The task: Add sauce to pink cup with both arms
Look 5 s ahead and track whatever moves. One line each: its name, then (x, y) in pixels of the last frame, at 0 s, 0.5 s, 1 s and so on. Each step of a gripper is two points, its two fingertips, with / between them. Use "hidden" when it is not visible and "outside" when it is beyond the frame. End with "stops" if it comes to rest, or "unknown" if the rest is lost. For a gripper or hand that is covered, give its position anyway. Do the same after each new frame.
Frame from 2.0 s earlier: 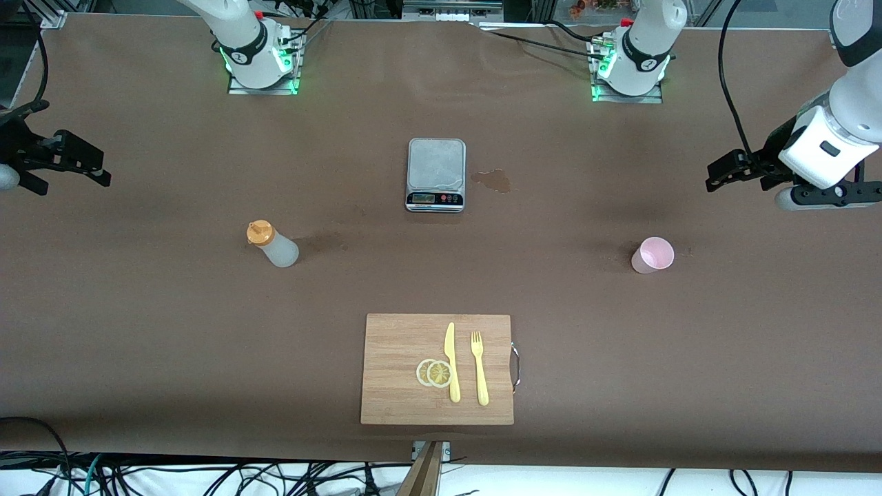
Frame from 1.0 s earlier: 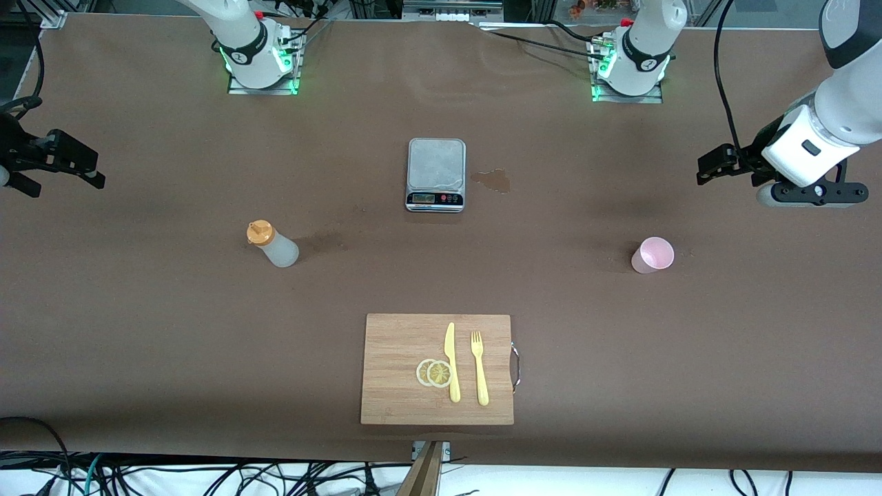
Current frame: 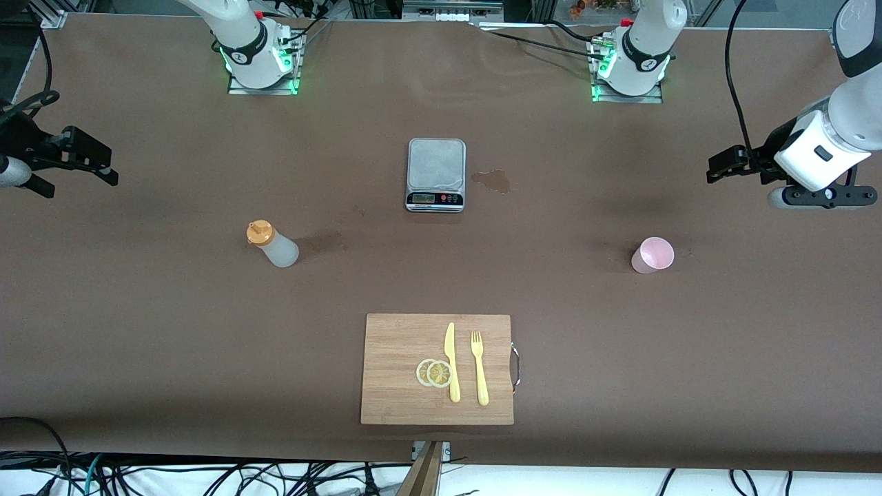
pink cup: (652, 255) (652, 255) (652, 255) (652, 255) (652, 255) (652, 255) (643, 254) (564, 216) hidden hidden (431, 157)
robot's left gripper: (710, 177)/(759, 178) (710, 177)/(759, 178) (693, 192)/(738, 192) (667, 248)/(705, 256) (661, 250)/(686, 260) (666, 259)/(670, 261) (659, 260)/(660, 261) (577, 219)/(578, 219) (488, 169)/(489, 169) (444, 154)/(445, 154) (440, 150)/(461, 150)
robot's right gripper: (54, 192)/(113, 181) (64, 195)/(121, 180) (44, 191)/(102, 178) (36, 187)/(95, 174) (34, 187)/(93, 174) (39, 188)/(97, 175) (43, 189)/(100, 177) (52, 191)/(108, 179) (50, 182)/(106, 167) stops

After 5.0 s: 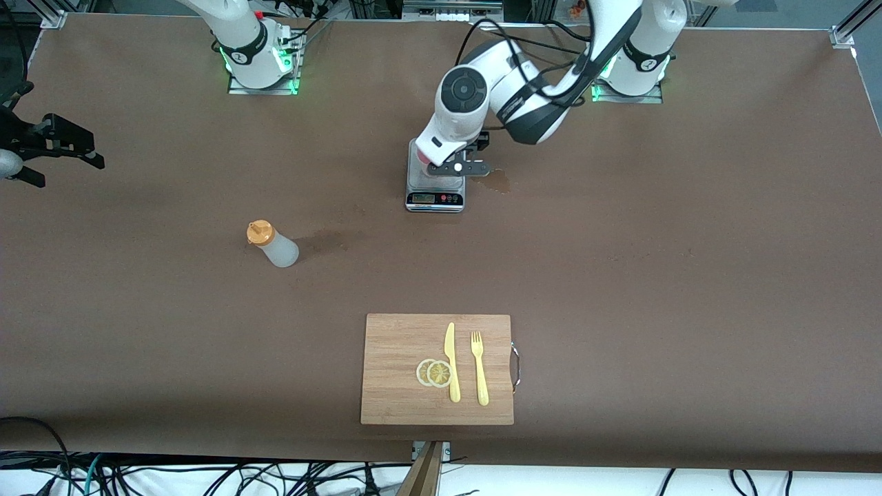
robot's left gripper: (441, 149)/(465, 149) (491, 154)/(535, 151) (599, 187)/(646, 190) (676, 194)/(728, 201) (713, 194)/(770, 199) (736, 192)/(792, 194) (721, 211)/(774, 214) (737, 211)/(793, 214) (741, 197)/(798, 200) (742, 192)/(800, 195) (739, 185)/(796, 188)
robot's right gripper: (45, 181)/(100, 164) (97, 198)/(136, 162) (142, 226)/(157, 180) (186, 238)/(187, 194) (225, 250)/(223, 211) (248, 252)/(247, 216) (278, 261)/(278, 225) (285, 265)/(287, 229) (301, 253)/(301, 232) (304, 259)/(304, 251) (306, 242)/(306, 233)

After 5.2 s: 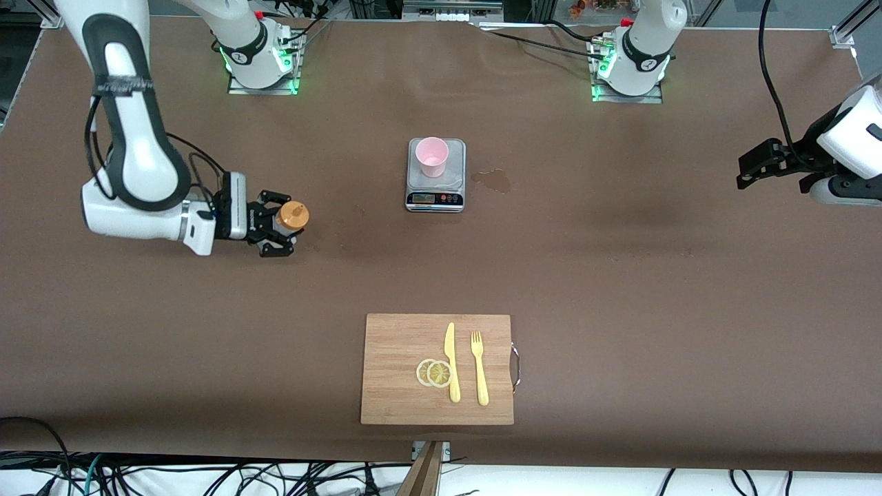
sauce bottle with orange cap: (287, 222) (308, 201) (329, 180) (346, 164) (356, 155) (367, 147) (366, 145) (367, 143) (369, 141) stops
robot's right gripper: (309, 230)/(309, 222) (324, 201)/(323, 193) (340, 188)/(340, 179) (360, 173)/(360, 165) (366, 165)/(367, 157) (378, 156)/(379, 148) (377, 156)/(378, 148) (370, 158)/(371, 150) (374, 154)/(375, 147) stops

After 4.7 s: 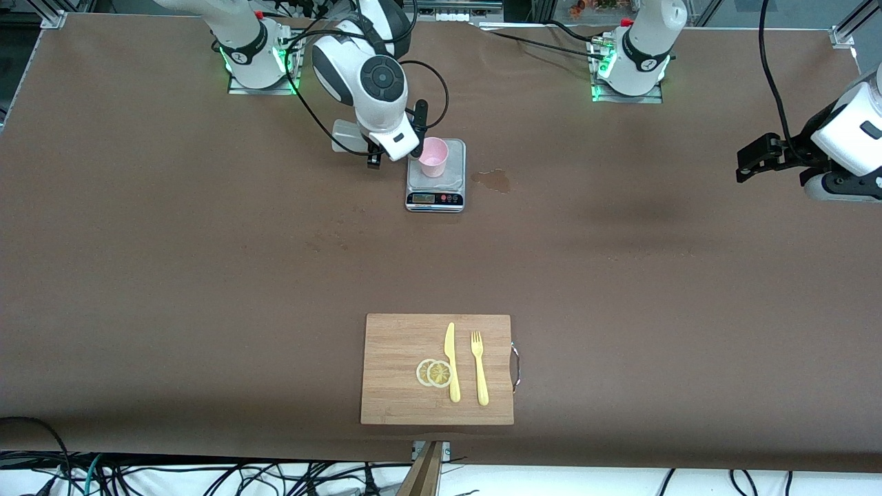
sauce bottle with orange cap: (371, 139) (375, 139) (376, 138) (373, 139) (380, 131) (377, 118) (369, 116) (332, 137) (268, 175) (234, 217) (206, 258)
robot's left gripper: (741, 176)/(799, 179) (738, 176)/(796, 179) (738, 176)/(796, 179) (737, 176)/(796, 179) (730, 175)/(788, 179) (725, 171)/(783, 176) (727, 171)/(785, 176) (732, 168)/(791, 174) (718, 165)/(777, 172) (712, 163)/(771, 171) (710, 162)/(769, 170)
robot's right gripper: (375, 153)/(376, 145) (379, 151)/(380, 143) (379, 149)/(380, 141) (376, 152)/(378, 144) (386, 142)/(387, 134) (386, 127)/(387, 119) (382, 126)/(383, 116) (357, 142)/(359, 131) (261, 184)/(262, 172) (211, 233)/(211, 222) (232, 262)/(233, 253)

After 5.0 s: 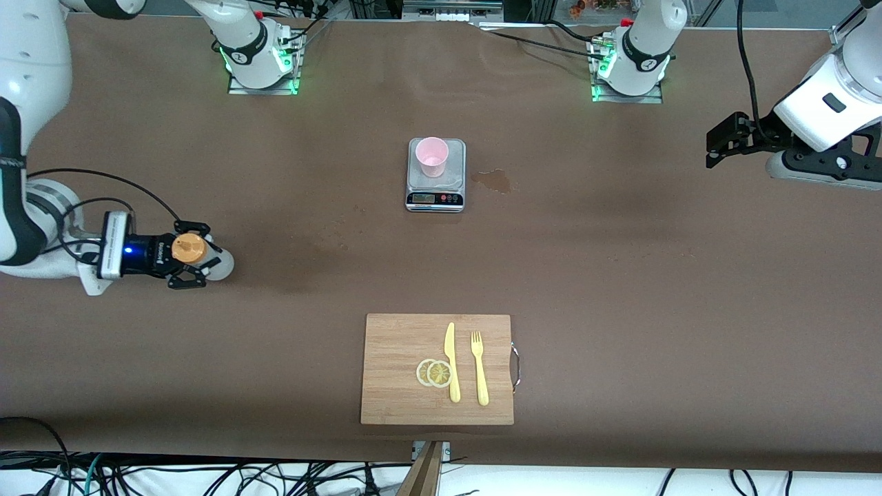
sauce bottle with orange cap: (203, 256) (242, 272) (253, 287) (252, 292) (243, 289) stops
robot's left gripper: (711, 162)/(769, 170) (710, 161)/(769, 170) (710, 161)/(769, 169) (706, 157)/(764, 166) (709, 151)/(769, 160) (708, 146)/(768, 156) (693, 139)/(752, 150) (685, 135)/(744, 148) (685, 136)/(744, 148) (683, 138)/(741, 151) (676, 155)/(733, 168)
robot's right gripper: (230, 261)/(230, 251) (263, 275)/(264, 267) (274, 291)/(275, 282) (260, 312)/(265, 280) (217, 310)/(223, 271) (175, 297)/(178, 258) (98, 271)/(106, 226) (44, 233)/(78, 190) (18, 198)/(73, 172) (33, 162)/(93, 151) (50, 152)/(111, 141)

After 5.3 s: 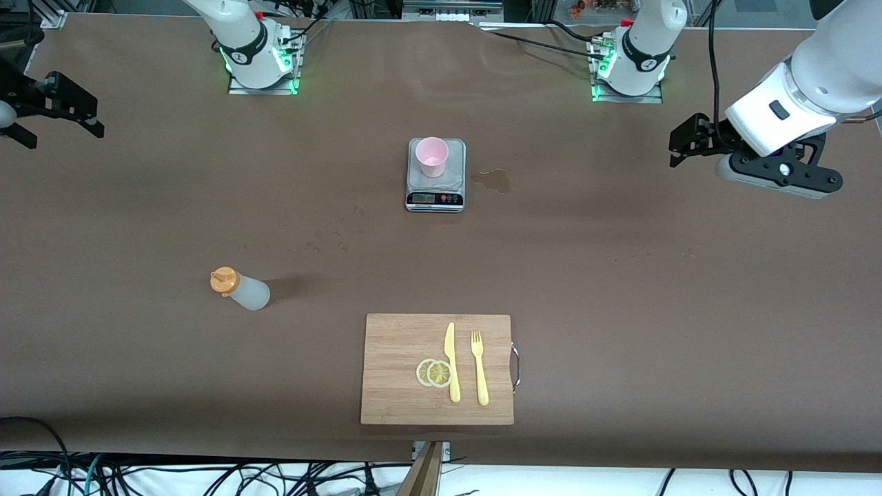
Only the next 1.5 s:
robot's left gripper: (675, 161)/(730, 174) (689, 172)/(746, 179) (701, 178)/(758, 180) (715, 182)/(770, 180)
robot's right gripper: (37, 144)/(100, 134) (50, 160)/(111, 149) stops

